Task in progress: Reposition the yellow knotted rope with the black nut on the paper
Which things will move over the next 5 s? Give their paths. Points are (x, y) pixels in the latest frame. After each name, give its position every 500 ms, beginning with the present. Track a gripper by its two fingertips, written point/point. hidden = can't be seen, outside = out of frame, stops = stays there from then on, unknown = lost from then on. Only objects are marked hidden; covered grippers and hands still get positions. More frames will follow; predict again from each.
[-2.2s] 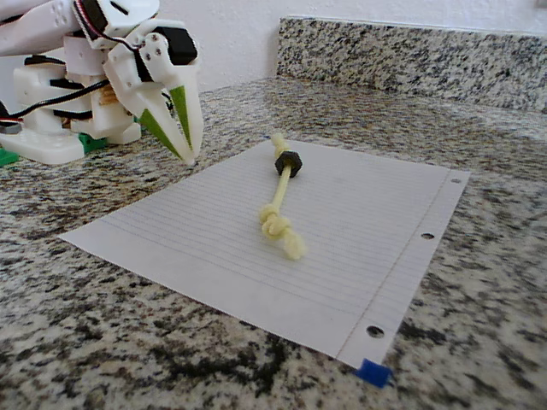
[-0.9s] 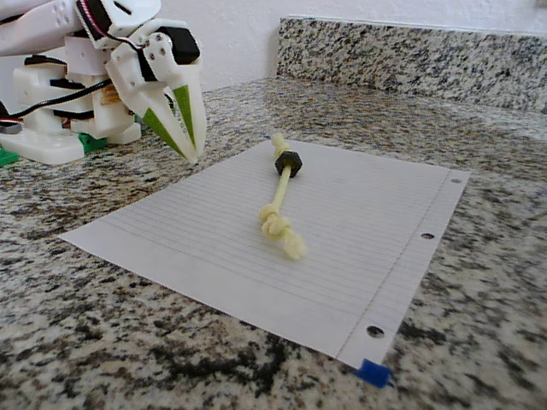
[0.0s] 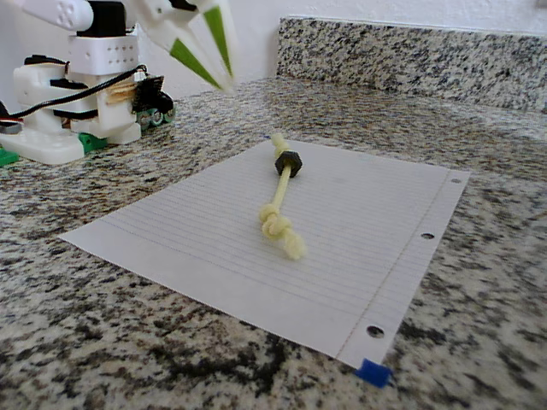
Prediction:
yellow knotted rope: (280, 203) (280, 203) (280, 203) (280, 203) (280, 203) (280, 203) (284, 203) (291, 203) (298, 204) (311, 198) (318, 156)
black hex nut: (288, 164) (288, 164) (288, 164) (288, 164) (288, 164) (288, 164) (292, 164) (299, 165) (307, 165) (316, 161) (319, 144)
white gripper with green tape: (228, 93)/(234, 85) (241, 107)/(255, 98) (254, 120)/(276, 112) (265, 132)/(293, 125) (267, 140)/(294, 134) (269, 148)/(296, 143) (269, 154)/(294, 149) (270, 158)/(291, 152) (273, 157)/(291, 151) (285, 140)/(304, 137) outside

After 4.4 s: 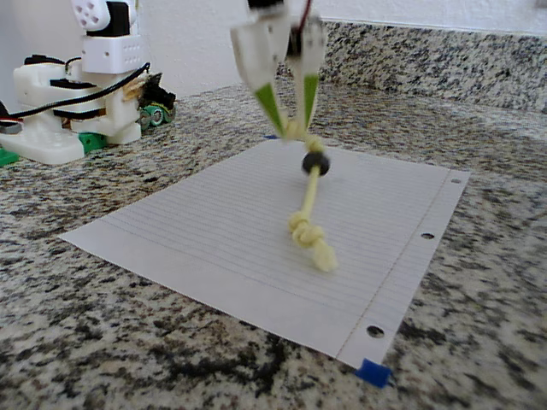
yellow knotted rope: (309, 206) (317, 164) (325, 123) (315, 112) (279, 147) (243, 182) (204, 215) (162, 245) (154, 251) stops
black hex nut: (315, 164) (319, 148) (322, 131) (315, 138) (292, 179) (270, 219) (253, 238) (241, 242) stops
white gripper with green tape: (285, 140)/(304, 137) outside outside outside outside (203, 92)/(219, 97) (179, 119)/(189, 125) (139, 164)/(138, 172) (153, 174)/(156, 180) (169, 185)/(177, 192) (195, 190)/(210, 197)

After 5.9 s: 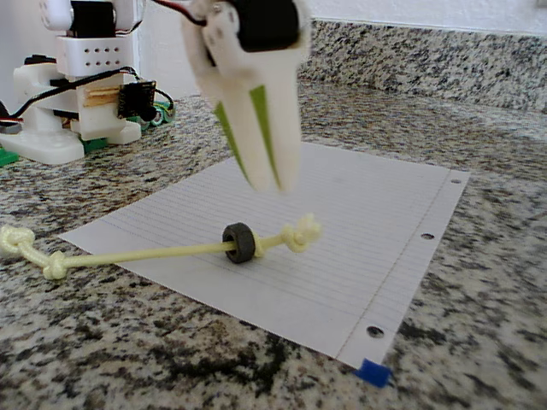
yellow knotted rope: (154, 251) (154, 251) (155, 253) (158, 256) (161, 260) (166, 262) (173, 263) (180, 265) (204, 248) (264, 200) (333, 145)
black hex nut: (238, 243) (238, 243) (238, 243) (238, 243) (238, 243) (239, 243) (239, 244) (240, 244) (240, 244) (282, 209) (335, 164)
white gripper with green tape: (258, 190)/(286, 192) (259, 217)/(287, 225) (262, 234)/(289, 245) (268, 235)/(294, 246) (274, 237)/(300, 247) (280, 234)/(304, 244) (285, 229)/(309, 239) (290, 223)/(313, 233) (293, 200)/(316, 210) (313, 149)/(334, 156) (338, 91)/(357, 94)

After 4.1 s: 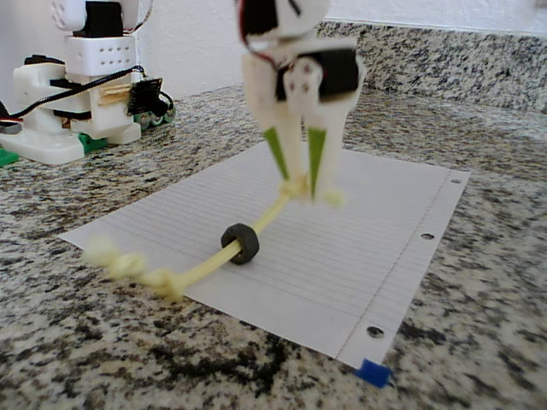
yellow knotted rope: (209, 244) (278, 189) (339, 135) (370, 81) (339, 91) (307, 100) (277, 106) (248, 109) (229, 117) (255, 147) (274, 167)
black hex nut: (240, 244) (293, 200) (341, 154) (368, 105) (339, 120) (309, 136) (279, 146) (248, 152) (228, 163) (248, 193) (258, 204)
white gripper with green tape: (294, 195)/(316, 205) (318, 137)/(339, 143) (338, 91)/(357, 94) outside outside outside outside outside outside (278, 84)/(297, 81) (286, 77)/(307, 67)

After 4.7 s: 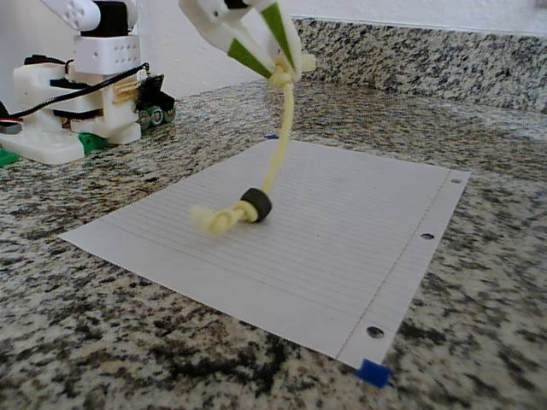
yellow knotted rope: (265, 159) (281, 172) (297, 186) (309, 196) (309, 196) (309, 196) (309, 196) (309, 196) (309, 196) (307, 196) (304, 196)
black hex nut: (256, 205) (259, 203) (263, 202) stops
white gripper with green tape: (278, 84)/(297, 81) (292, 72)/(313, 57) (306, 61)/(330, 33) (314, 59)/(339, 24) (301, 96)/(318, 74) (287, 132)/(297, 125) (272, 159)/(290, 155) (257, 184)/(286, 181) (257, 206)/(293, 204) (264, 221)/(304, 220) (260, 226)/(302, 227)

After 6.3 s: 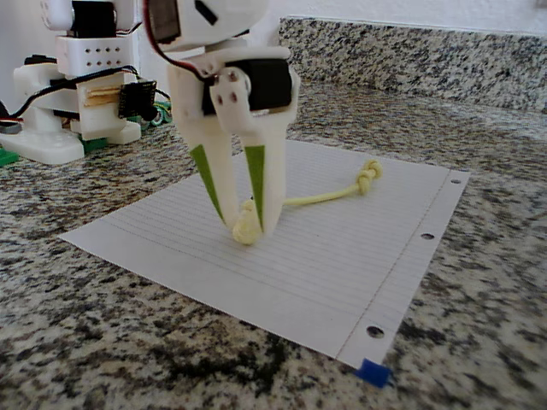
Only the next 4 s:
yellow knotted rope: (303, 201) (304, 199) (306, 197) (277, 166) (228, 114) (186, 82) (169, 130) (158, 129) (146, 128)
black hex nut: (265, 201) (264, 201) (264, 201) (252, 183) (233, 151) (215, 140) (197, 214) (176, 225) (154, 236)
white gripper with green tape: (232, 231)/(268, 235) (230, 231)/(257, 234) (227, 230)/(246, 233) outside outside outside outside outside outside

